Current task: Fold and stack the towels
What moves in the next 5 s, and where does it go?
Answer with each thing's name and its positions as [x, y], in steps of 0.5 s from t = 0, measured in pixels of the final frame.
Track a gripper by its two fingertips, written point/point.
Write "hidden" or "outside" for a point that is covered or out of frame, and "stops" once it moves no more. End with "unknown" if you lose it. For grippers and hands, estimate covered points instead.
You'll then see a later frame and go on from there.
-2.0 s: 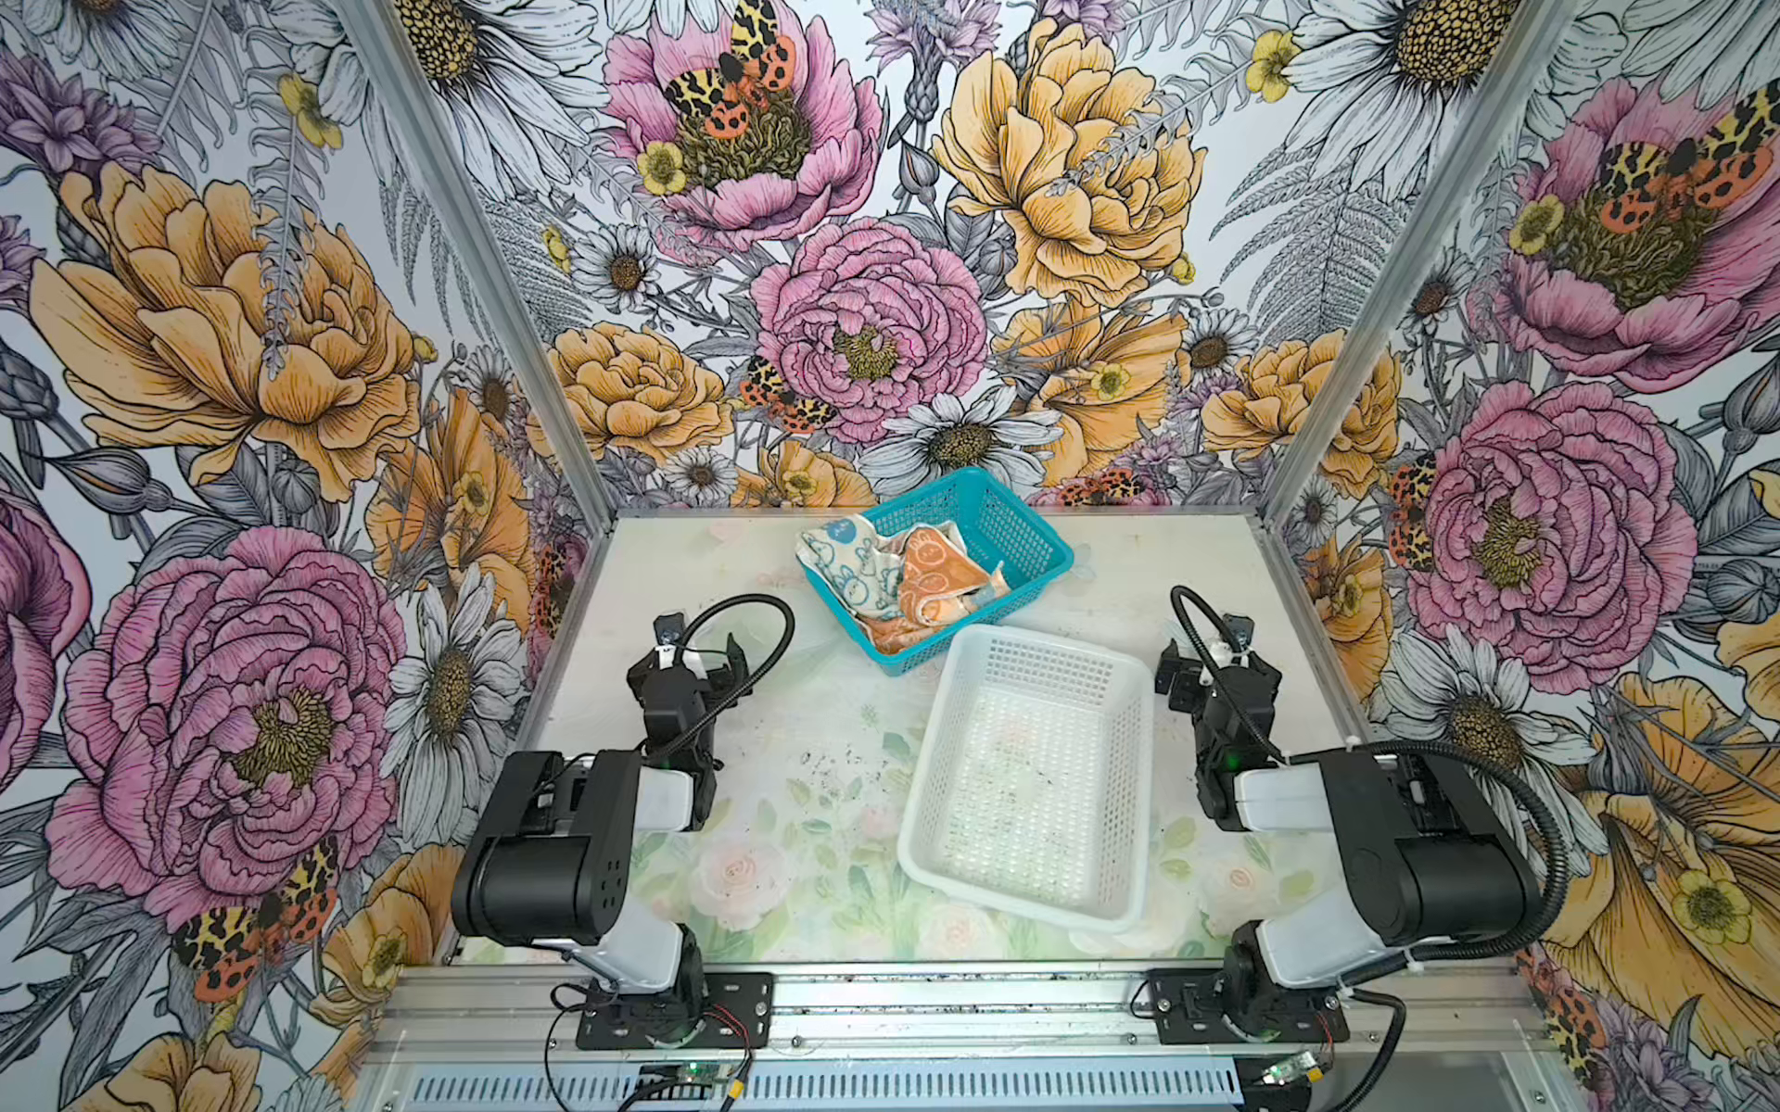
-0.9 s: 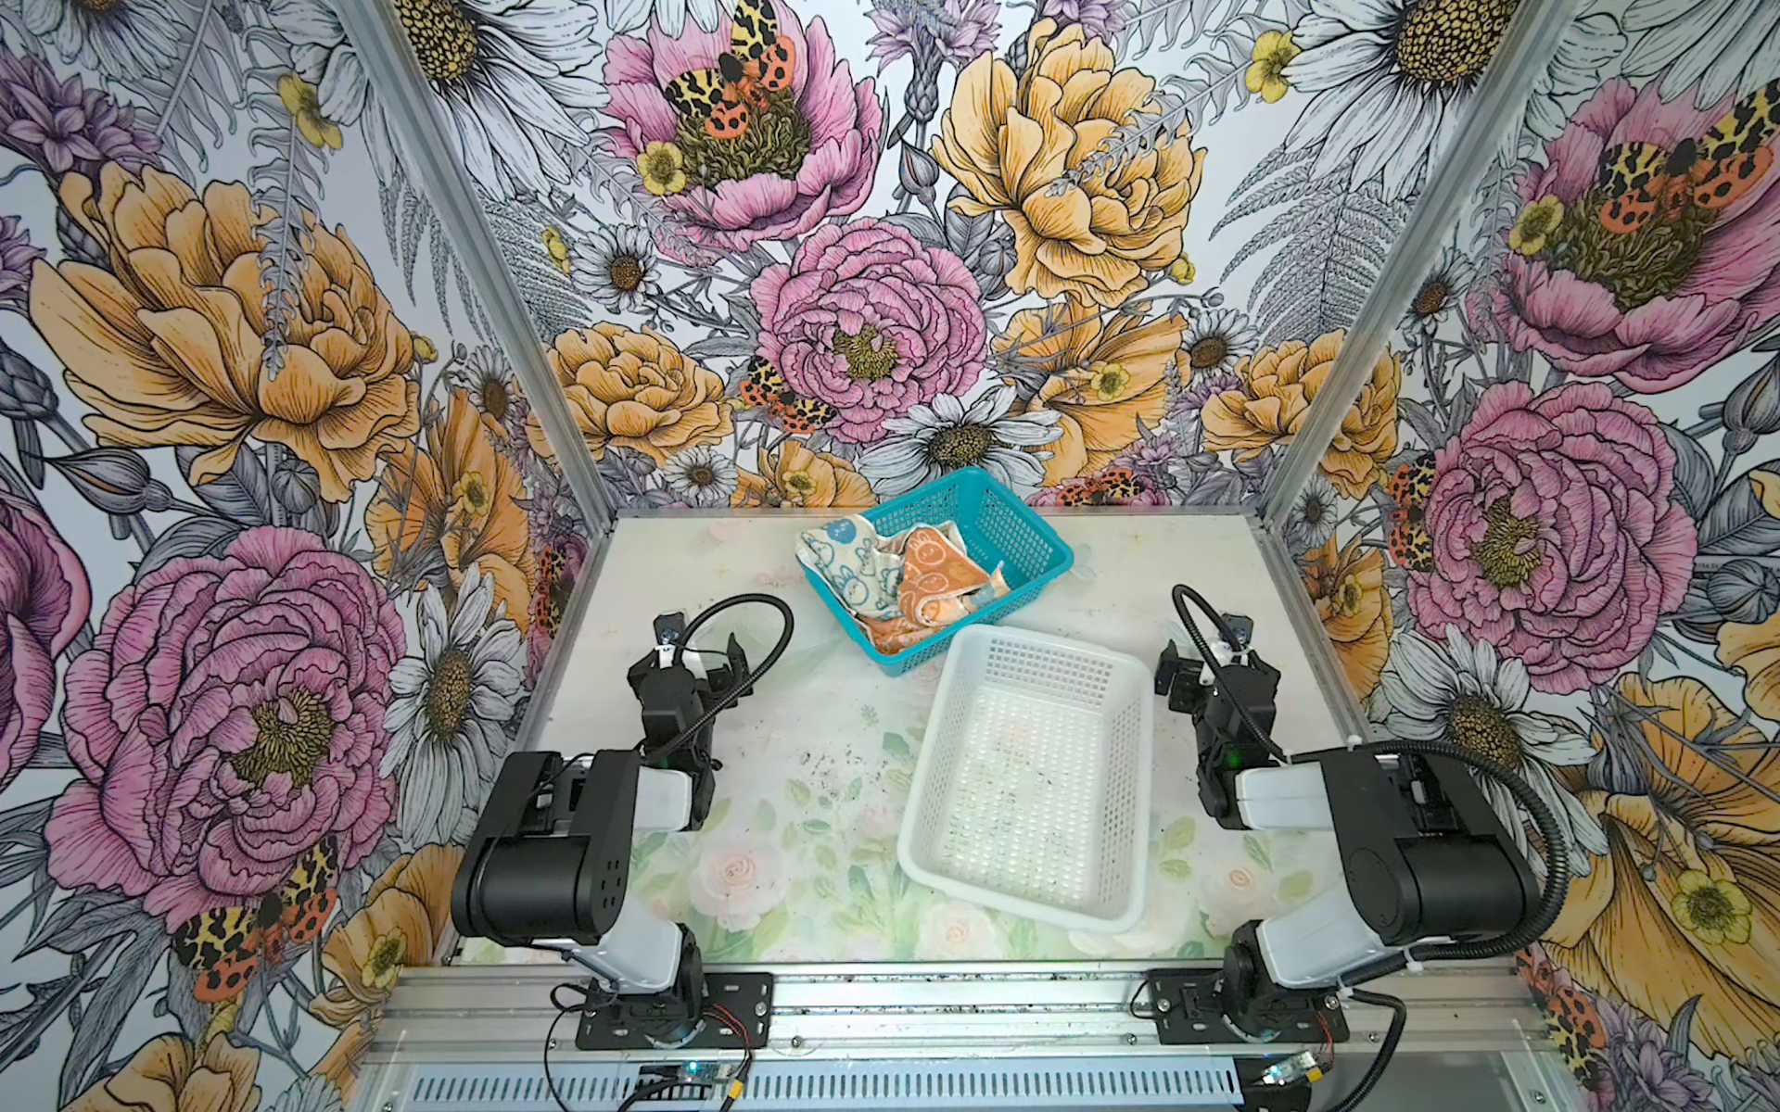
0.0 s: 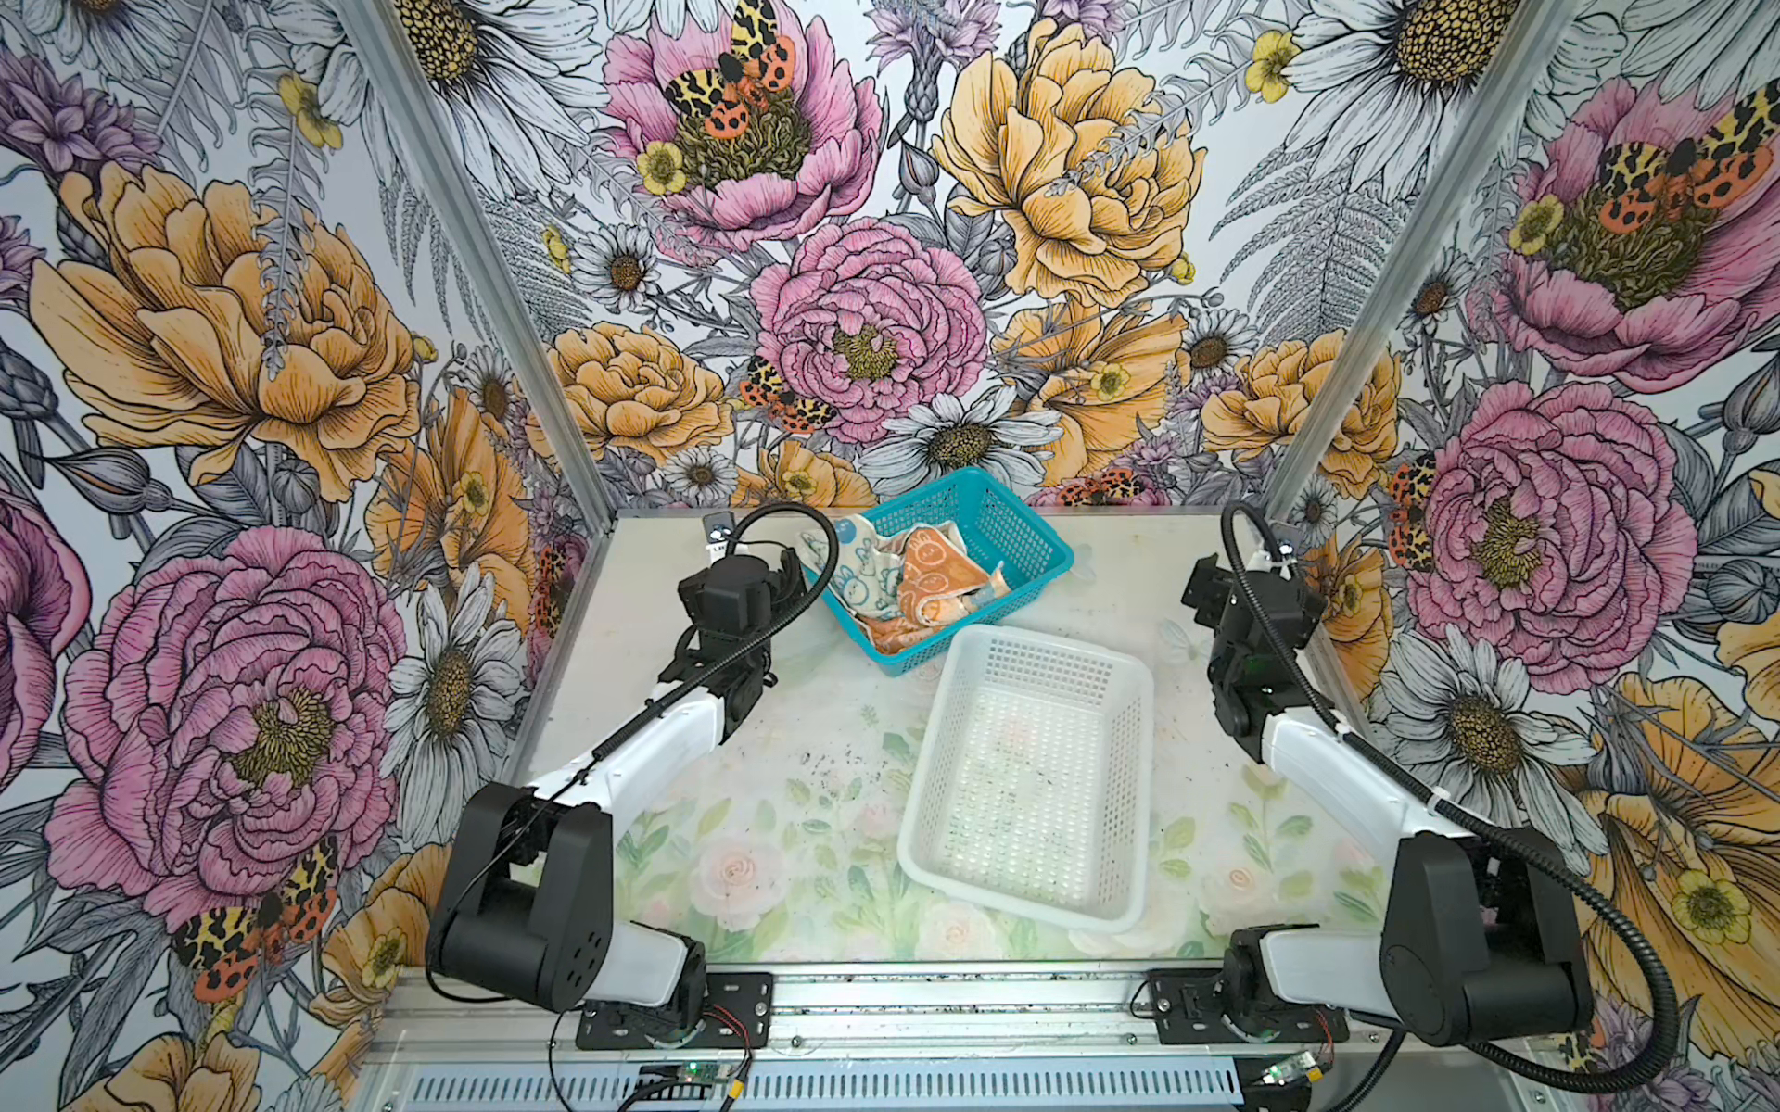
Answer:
teal plastic basket: [937, 567] [937, 567] [936, 567] [935, 567] [927, 572] [892, 573] [893, 573] [948, 556] [1006, 549] [1036, 553] [1044, 551]
orange patterned towel: [929, 581] [929, 581] [928, 581] [926, 581] [916, 586] [881, 584] [881, 584] [935, 565] [992, 559] [1021, 563] [1029, 559]
blue and cream patterned towel: [857, 564] [857, 565] [858, 566] [859, 567] [849, 570] [817, 567] [818, 567] [873, 545] [932, 529] [964, 528] [975, 521]
beige towel with lettering: [948, 584] [948, 584] [947, 584] [946, 584] [935, 589] [901, 587] [901, 587] [953, 572] [1007, 567] [1035, 571] [1043, 568]
robot's left gripper: [716, 572]/[787, 557] [817, 566]/[883, 551] [810, 621]/[856, 591] [829, 629]/[849, 615] [824, 620]/[832, 614] [790, 620]/[798, 614] [796, 624]/[803, 618] [854, 593]/[861, 588] [902, 565]/[910, 562] [923, 565]/[941, 561] [905, 570]/[962, 562]
robot's right gripper: [1214, 555]/[1293, 580] [1121, 532]/[1196, 538] [1111, 544]/[1185, 547] [1105, 549]/[1177, 551] [1090, 560]/[1160, 561] [1072, 571]/[1141, 568] [1084, 603]/[1154, 606] [1078, 608]/[1147, 610] [1092, 559]/[1158, 565] [1135, 553]/[1184, 561] [1135, 549]/[1156, 553]

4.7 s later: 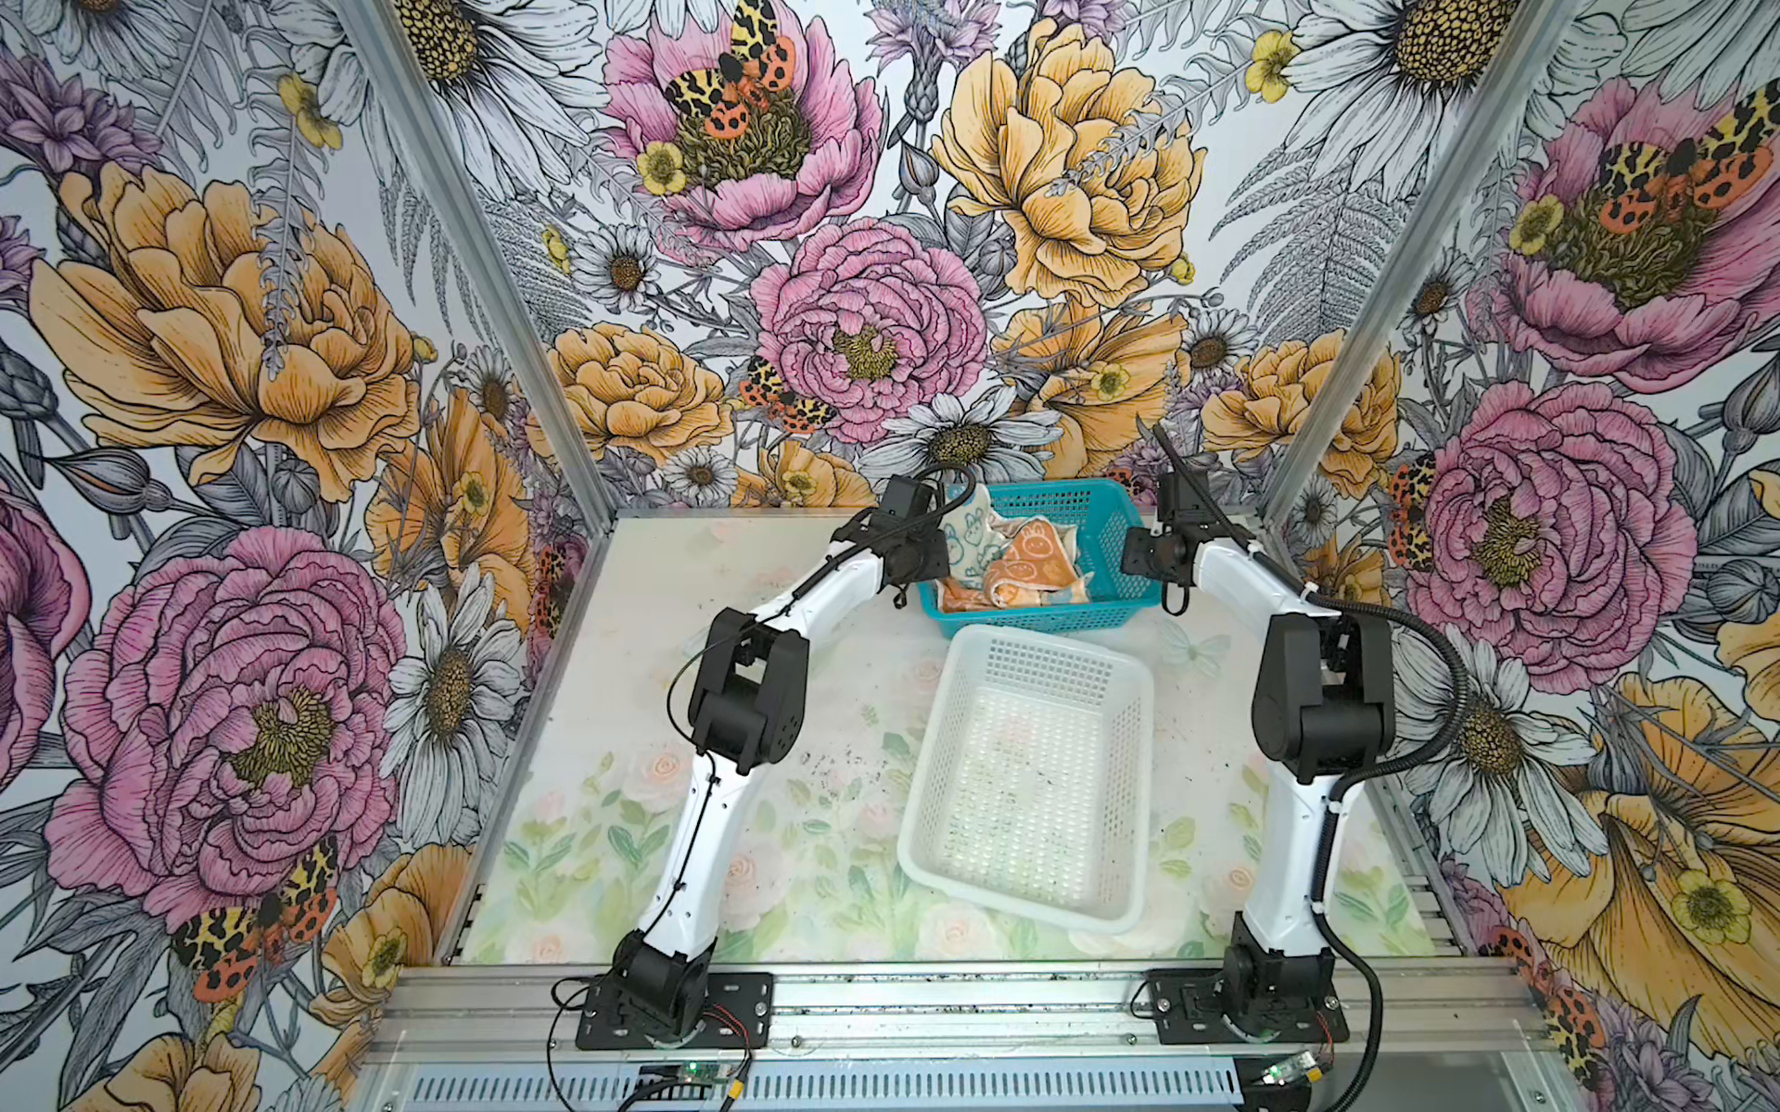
teal plastic basket: [1040, 556] [1047, 547] [1070, 548] [1109, 560] [1136, 568] [1138, 570] [1138, 570] [1138, 571] [1139, 574] [1155, 583] [1190, 601]
white plastic basket: [1029, 773] [1029, 773] [1029, 773] [1038, 782] [1046, 790] [1046, 790] [1019, 769] [974, 739] [913, 703] [876, 681] [876, 681]
orange patterned towel: [1023, 564] [1034, 554] [1061, 551] [1098, 561] [1121, 567] [1121, 567] [1121, 567] [1121, 568] [1121, 569] [1137, 583] [1177, 615]
blue and cream patterned towel: [968, 531] [982, 512] [1022, 500] [1071, 505] [1099, 509] [1099, 509] [1099, 509] [1100, 508] [1102, 507] [1131, 518] [1197, 547]
beige towel with lettering: [1037, 573] [1048, 564] [1076, 562] [1116, 572] [1140, 578] [1140, 578] [1140, 578] [1140, 579] [1140, 580] [1154, 595] [1188, 629]
robot's left gripper: [922, 564]/[950, 559] [893, 564]/[952, 558] [882, 579]/[946, 578] [909, 643]/[972, 655] [910, 618]/[976, 629] [955, 670]/[1000, 682] [952, 690]/[969, 694] [855, 661]/[869, 660] [770, 604]/[786, 601] [756, 592]/[821, 587] [791, 536]/[864, 545]
robot's right gripper: [1129, 554]/[1168, 561] [1139, 550]/[1151, 552] [1183, 575]/[1194, 578] [1242, 609]/[1253, 614] [1235, 596]/[1282, 616] [1214, 580]/[1283, 610] [1175, 583]/[1245, 606] [1124, 574]/[1194, 580] [1067, 595]/[1132, 583] [1072, 607]/[1113, 594] [1099, 600]/[1107, 597]

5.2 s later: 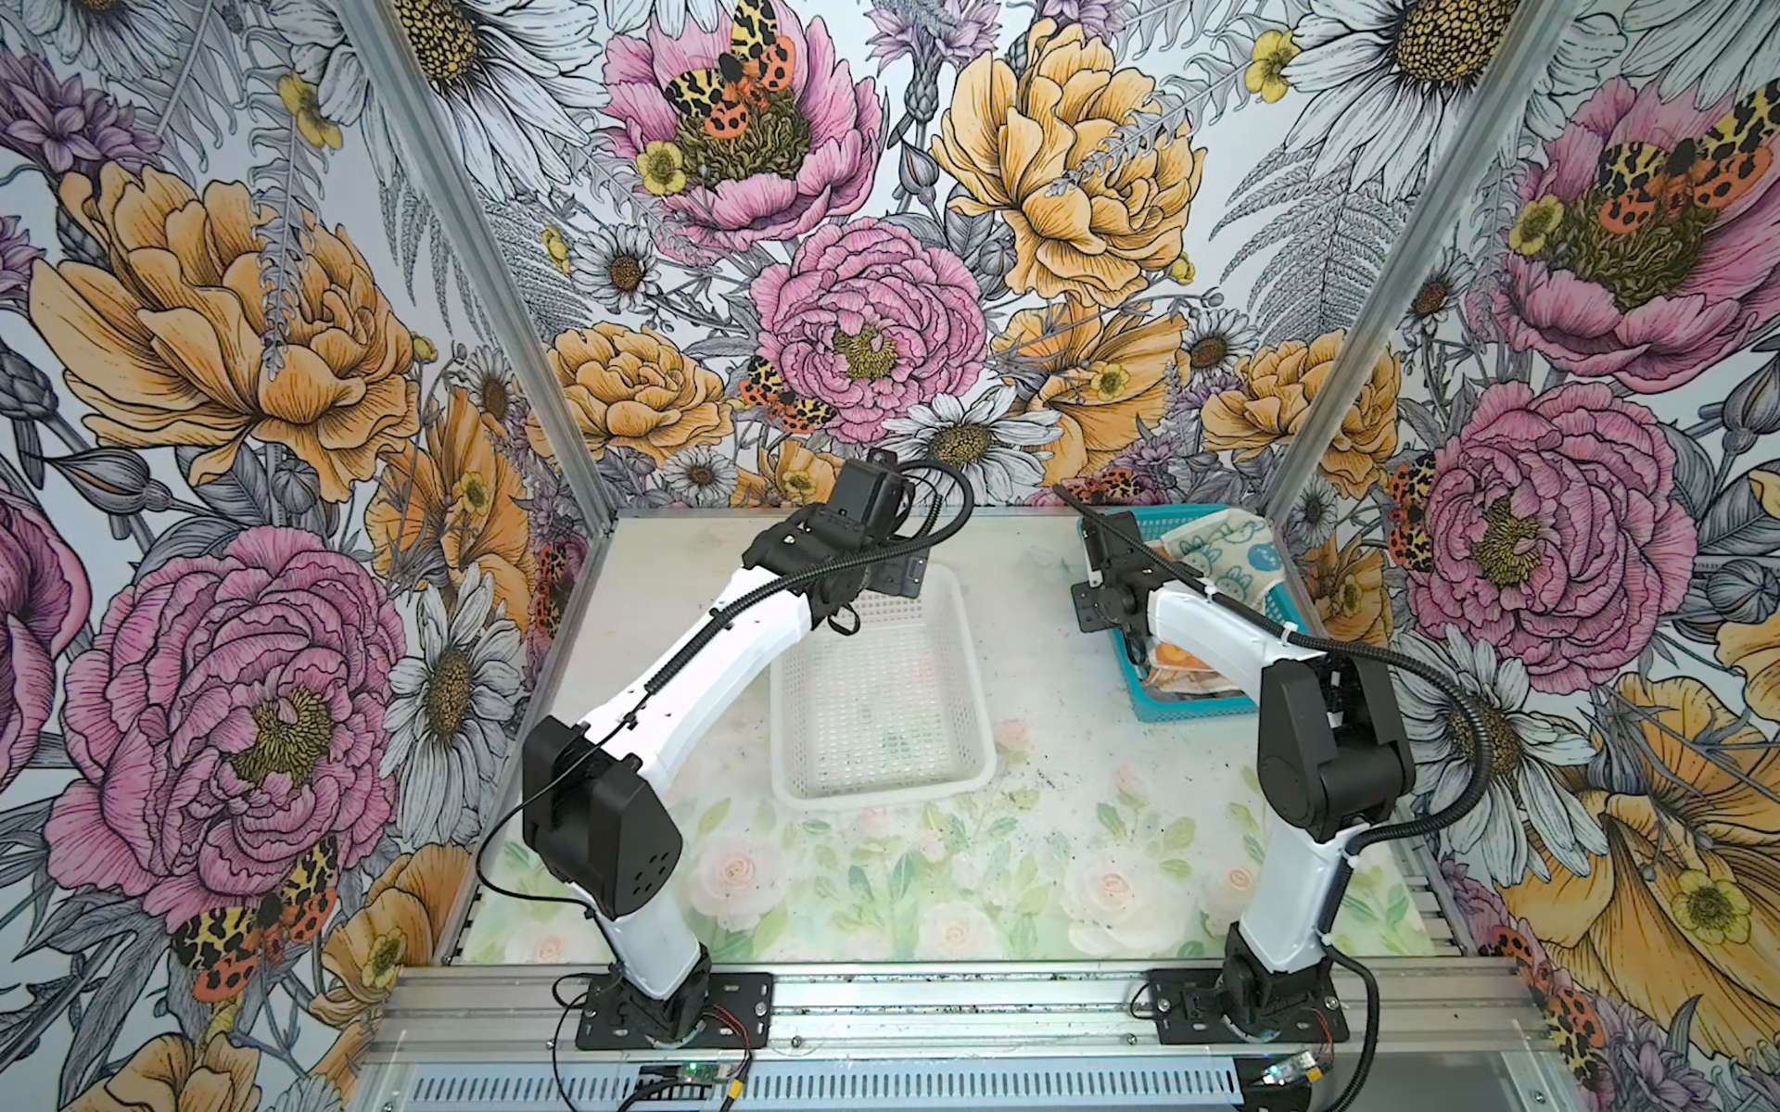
teal plastic basket: [1204, 609] [1222, 624] [1245, 630] stops
white plastic basket: [876, 681] [876, 681] [876, 681] [876, 681] [873, 681] [859, 676] [854, 617] stops
orange patterned towel: [1193, 628] [1211, 641] [1232, 643] stops
blue and cream patterned towel: [1224, 559] [1244, 574] [1267, 582] stops
beige towel with lettering: [1201, 642] [1219, 658] [1240, 662] stops
robot's left gripper: [839, 540]/[912, 558] [917, 567]/[984, 596] [918, 543]/[986, 569] [776, 597]/[850, 593] [750, 646]/[819, 623] [729, 666]/[794, 634] [728, 678]/[790, 643] [728, 689]/[790, 653] [754, 692]/[813, 655] [785, 709]/[835, 664] [781, 708]/[828, 662]
robot's right gripper: [1100, 604]/[1109, 602] [1114, 621]/[1123, 619] [1140, 620]/[1158, 617] [1044, 600]/[1110, 593] [951, 654]/[996, 649] [935, 653]/[941, 653] [936, 622]/[942, 626] [919, 611]/[946, 632] [934, 527]/[1000, 532] [924, 549]/[973, 519] [931, 546]/[955, 528]

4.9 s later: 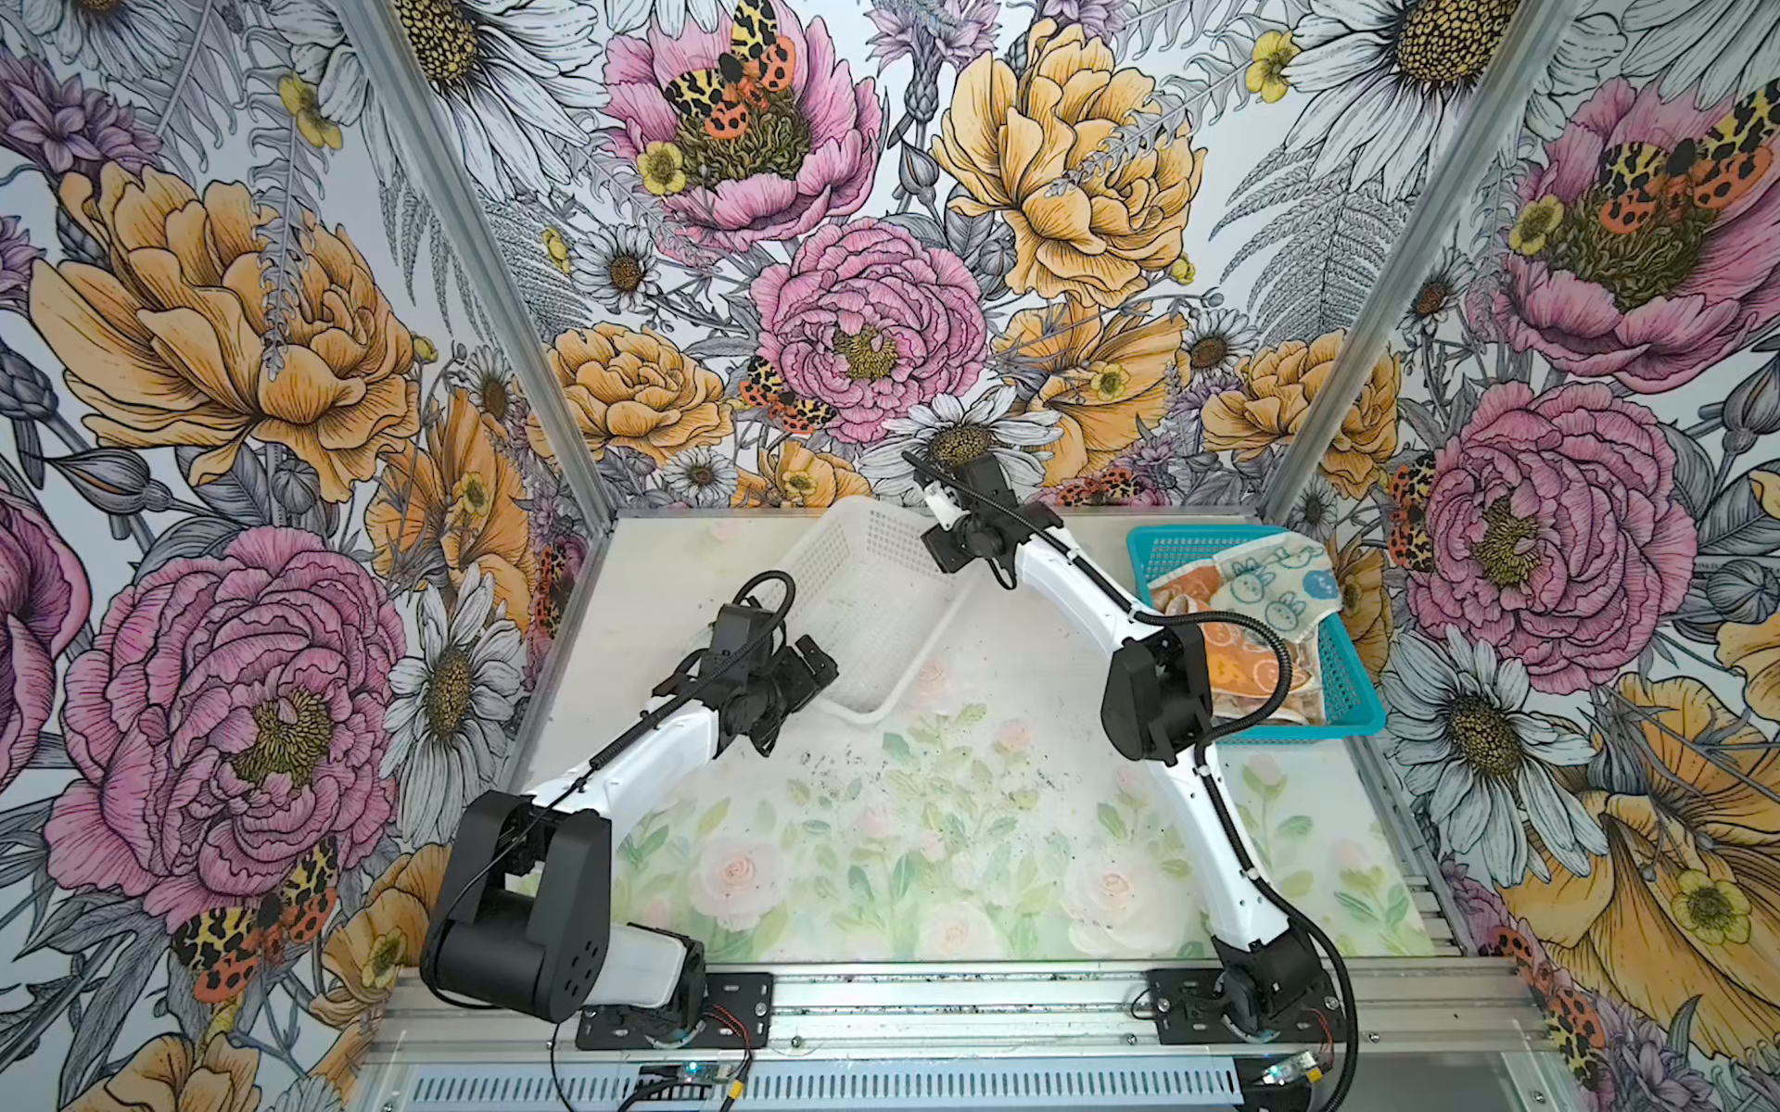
white plastic basket: [857, 609] [857, 612] [853, 612] [845, 607] [848, 609] [837, 600] [777, 593] [718, 592] [706, 593] stops
robot's left gripper: [785, 711]/[833, 665] [774, 682]/[822, 638] [742, 650]/[794, 610] [719, 638]/[774, 601] [692, 640]/[750, 601] [700, 683]/[760, 644] [681, 669]/[733, 622] [673, 690]/[718, 636] [721, 639]/[776, 599] [804, 596]/[861, 587] [806, 609]/[836, 609]
robot's right gripper: [928, 546]/[957, 525] [949, 551]/[962, 542] [964, 599]/[977, 590] [970, 606]/[1005, 593] [961, 567]/[1005, 556] [955, 591]/[973, 588] [885, 590]/[895, 591] [811, 598]/[828, 603] [829, 562]/[892, 571] [1069, 509]/[1139, 524] [1094, 547]/[1163, 562]

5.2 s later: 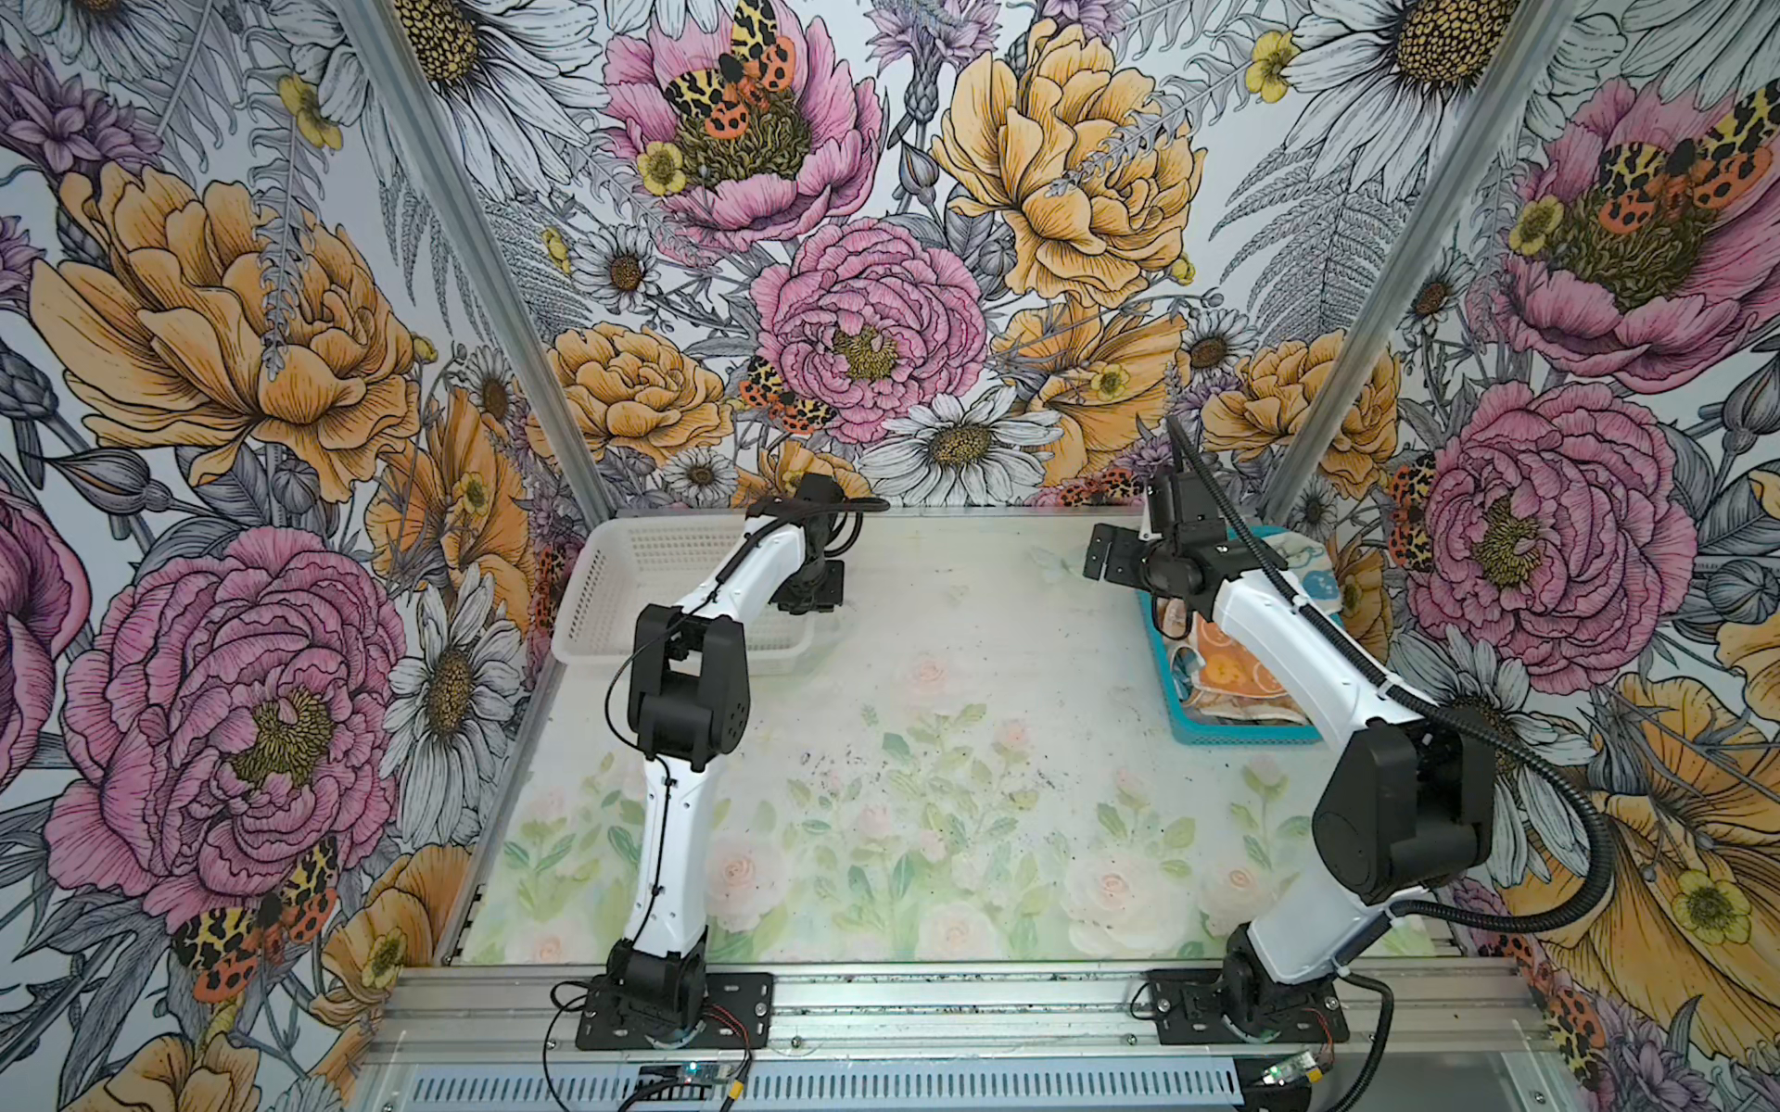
orange patterned towel: [1238, 642] [1238, 642] [1238, 642] [1238, 642] [1237, 641] [1235, 633] [1037, 527] [965, 566] [937, 648] [929, 670] [929, 667]
blue and cream patterned towel: [1274, 584] [1274, 584] [1274, 584] [1274, 584] [1274, 584] [1274, 584] [1129, 579] [1079, 584] [1062, 590] [1056, 586] [1051, 553]
robot's left gripper: [800, 608]/[821, 608] [770, 606]/[799, 606] [771, 570]/[835, 575] [892, 527]/[962, 547] [942, 563]/[1007, 587] [926, 566]/[993, 585] [786, 537]/[858, 520] [782, 555]/[850, 535] [819, 578]/[885, 561] [826, 581]/[893, 565] [845, 581]/[912, 569]
robot's right gripper: [1089, 552]/[1158, 567] [1087, 558]/[1155, 573] [1169, 586]/[1236, 617] [1203, 643]/[1258, 678] [1220, 648]/[1225, 652] [1201, 597]/[1203, 597] [1007, 407]/[1010, 408] [1034, 490]/[1058, 494] [1030, 571]/[1094, 577] [1030, 570]/[1053, 574] [1095, 483]/[1096, 483]

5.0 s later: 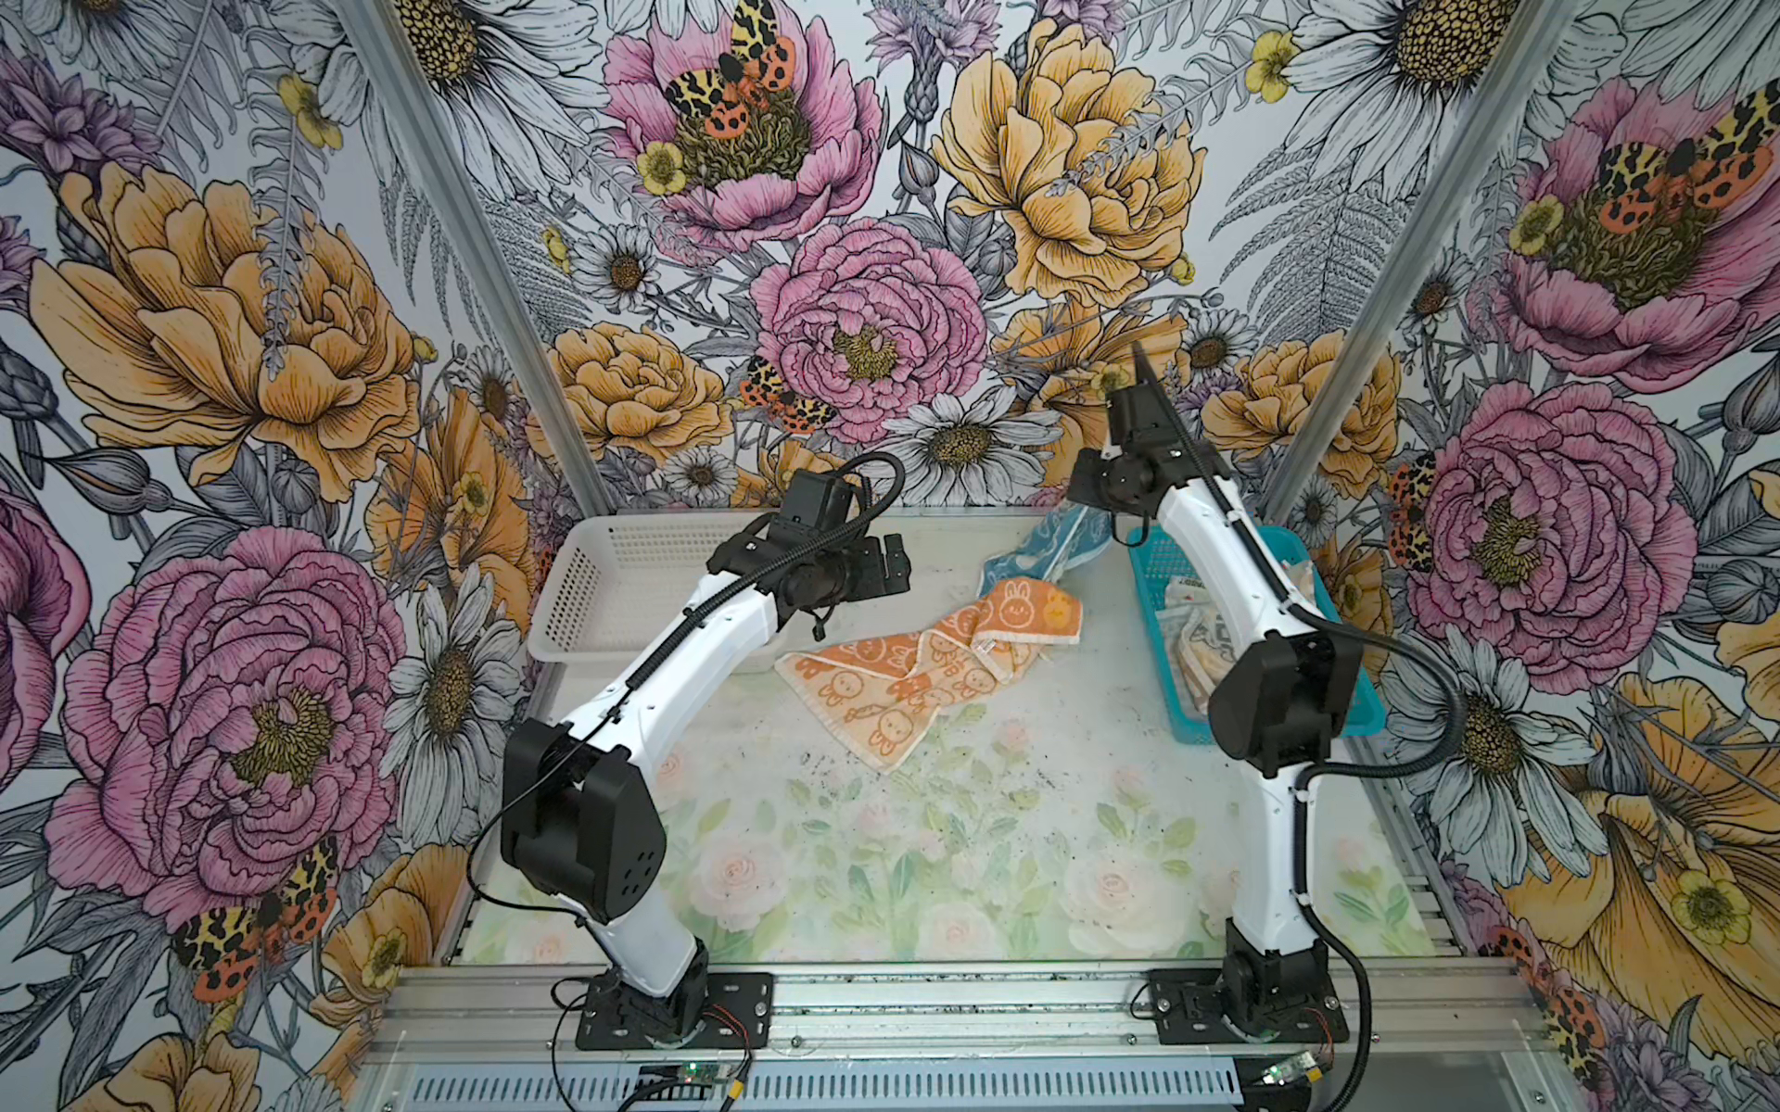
orange patterned towel: [929, 667] [929, 673] [929, 673] [929, 673] [929, 673] [940, 664] [958, 632] [941, 644] stops
blue and cream patterned towel: [1051, 553] [1201, 570] [1213, 620] stops
robot's left gripper: [845, 581]/[912, 569] [880, 644]/[946, 640] [882, 678]/[946, 673] [863, 689]/[926, 676] [862, 722]/[926, 708] [886, 738]/[950, 725] [941, 721]/[1004, 706] [843, 656]/[902, 628] [813, 692]/[872, 664] [809, 690]/[870, 664] [815, 708]/[879, 689]
robot's right gripper: [1094, 483]/[1096, 484] [1324, 537]/[1326, 537] [1260, 610]/[1311, 631] [1061, 575]/[1128, 584] [992, 653]/[1048, 661] [1016, 635]/[1019, 635] [1007, 542]/[1047, 551] [983, 620]/[1034, 621] [941, 707]/[975, 700] [950, 741]/[981, 734] [970, 737]/[972, 736]

